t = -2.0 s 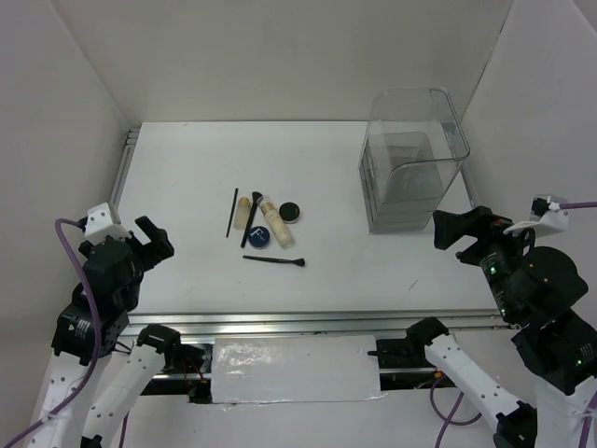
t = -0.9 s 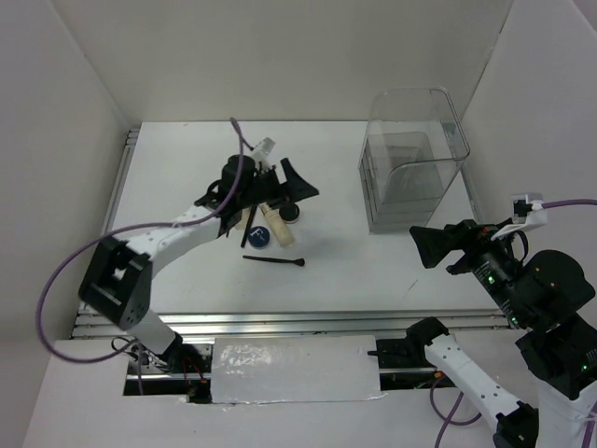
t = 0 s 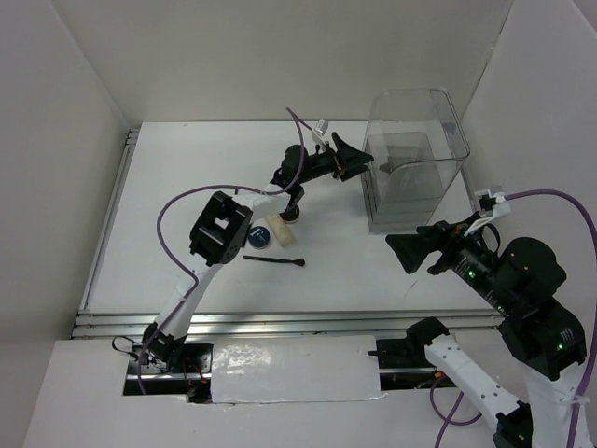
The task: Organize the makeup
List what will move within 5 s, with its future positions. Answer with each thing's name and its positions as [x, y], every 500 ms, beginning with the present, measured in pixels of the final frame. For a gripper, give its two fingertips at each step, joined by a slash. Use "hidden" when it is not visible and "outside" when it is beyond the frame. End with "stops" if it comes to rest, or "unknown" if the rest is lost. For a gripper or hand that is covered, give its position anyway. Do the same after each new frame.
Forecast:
clear acrylic organizer with hinged lid: [410, 161] [410, 161] [411, 161] [411, 161] [418, 160] [425, 159] stops
robot's left gripper: [366, 167]/[371, 156] [367, 169]/[373, 157] [373, 164]/[378, 153] [373, 165]/[376, 152] [374, 145]/[376, 134] [376, 134]/[376, 124] [375, 131]/[376, 120] [374, 129]/[374, 118] [374, 125]/[373, 115] [341, 119]/[341, 109] [275, 166]/[298, 159]
robot's right gripper: [388, 235]/[417, 228] [387, 235]/[416, 227] [387, 235]/[416, 227] [390, 227]/[419, 222] [399, 189]/[428, 199] [416, 162]/[442, 184] [411, 141]/[434, 162] [398, 131]/[418, 148] [388, 119]/[401, 135] [396, 108]/[409, 125] [427, 90]/[443, 108]

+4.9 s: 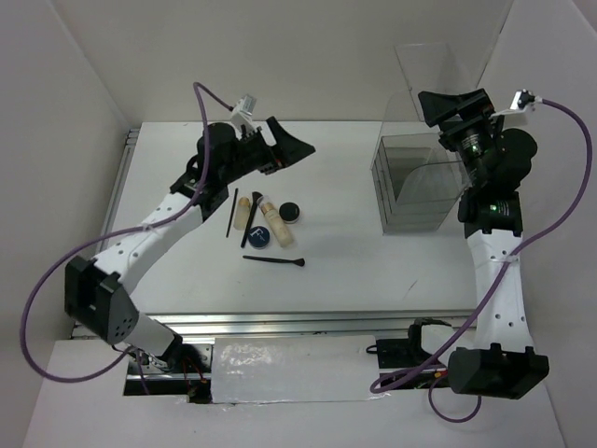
robot's left gripper: [292, 155]/[312, 147] [219, 194]/[252, 192] [208, 224]/[241, 225] [191, 223]/[226, 222] [169, 239]/[206, 234] [181, 234]/[216, 228] [219, 208]/[243, 204] [228, 213]/[246, 210] [231, 215]/[244, 214] stops
robot's right gripper: [422, 91]/[437, 109] [470, 74]/[489, 96] [479, 70]/[500, 92] [387, 75]/[414, 85] [288, 163]/[324, 158] [291, 219]/[323, 210] [310, 217]/[341, 209] [315, 222]/[345, 213] stops

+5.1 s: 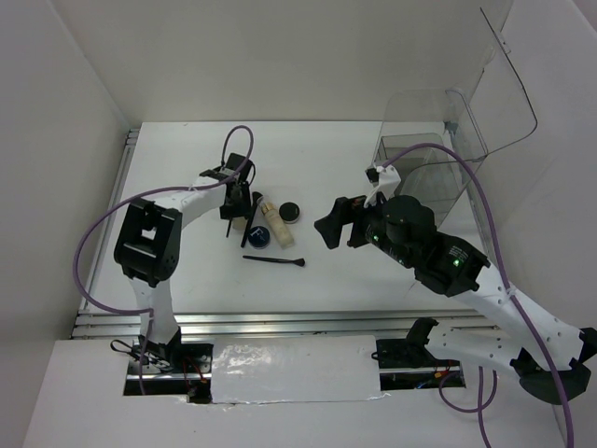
small foundation bottle with gold cap: [242, 213] [265, 208] [289, 202] [307, 196] [315, 184] hidden hidden [398, 109] hidden hidden [397, 137]
robot's left gripper: [231, 218]/[246, 217] [242, 194]/[257, 192] [287, 201]/[295, 207] [304, 207]/[309, 215] [302, 193]/[315, 210] [211, 192]/[245, 191] [178, 238]/[214, 239] [178, 242]/[213, 244] [182, 241]/[216, 244] stops
robot's right gripper: [317, 222]/[348, 213] [324, 208]/[353, 204] [307, 195]/[329, 188] [304, 191]/[318, 187] [306, 189]/[316, 185] [331, 131]/[347, 133] [368, 104]/[381, 108] [399, 95]/[410, 103] [390, 109]/[401, 116] [393, 118]/[403, 126] [398, 119]/[407, 127]

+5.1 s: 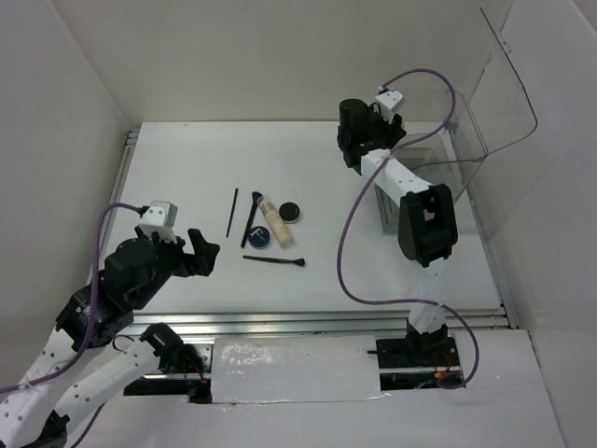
robot's left gripper: [185, 242]/[219, 246] [186, 241]/[220, 246] [186, 242]/[220, 246] [186, 242]/[220, 246] [186, 242]/[221, 245] [212, 235]/[246, 233] [251, 217]/[280, 208] [254, 219]/[279, 209] [261, 215]/[276, 208] [256, 224]/[272, 217] [270, 203]/[286, 199]
robot's right gripper: [398, 120]/[408, 128] [398, 125]/[407, 133] [396, 131]/[405, 139] [389, 128]/[409, 144] [376, 107]/[402, 126] [306, 117]/[346, 124] [327, 192]/[364, 193] [333, 204]/[369, 202] [334, 207]/[370, 205] [334, 206]/[370, 204] [347, 205]/[383, 205]

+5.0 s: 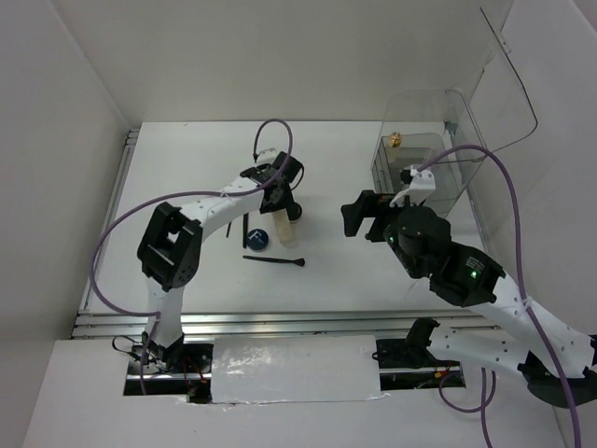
tall foundation bottle with clear cap: [281, 218] [292, 157] [330, 157] [371, 155] [381, 151] [369, 146] [383, 147] [398, 148] [408, 158] [404, 169] [403, 172]
robot's left gripper: [268, 208]/[285, 203] [277, 143]/[295, 143] [320, 145]/[336, 150] [376, 133]/[388, 142] [396, 143]/[408, 154] [357, 124]/[374, 137] [389, 119]/[402, 132] [396, 135]/[408, 147] [408, 144]/[419, 157] [403, 156]/[413, 169] [402, 158]/[413, 173]
robot's right gripper: [345, 205]/[381, 205] [353, 204]/[386, 205] [391, 195]/[422, 199] [425, 204]/[455, 208] [424, 212]/[454, 215] [403, 213]/[436, 211] [414, 217]/[444, 213] [424, 234]/[448, 227] [420, 236]/[445, 229] [422, 239]/[446, 230] [416, 239]/[441, 231]

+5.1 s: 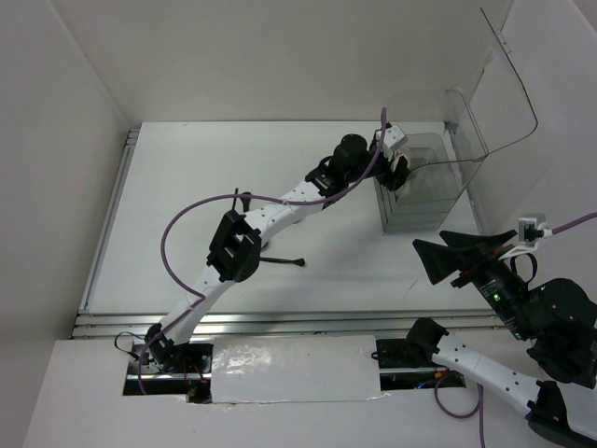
robot's left gripper: [401, 155]/[416, 174] [401, 148]/[420, 171] [386, 148]/[408, 171] [294, 137]/[329, 141] [221, 230]/[257, 238] [210, 247]/[244, 257] [213, 249]/[247, 260] [214, 248]/[248, 260] [212, 248]/[246, 259] [252, 237]/[283, 241] [345, 199]/[365, 194]
robot's right gripper: [416, 239]/[441, 231] [414, 238]/[440, 231] [409, 231]/[436, 225] [392, 158]/[413, 160] [516, 43]/[516, 43] [564, 36]/[564, 36] [562, 53]/[562, 53] [514, 63]/[514, 63] [466, 55]/[467, 55] [367, 164]/[400, 167] [399, 212]/[424, 209]

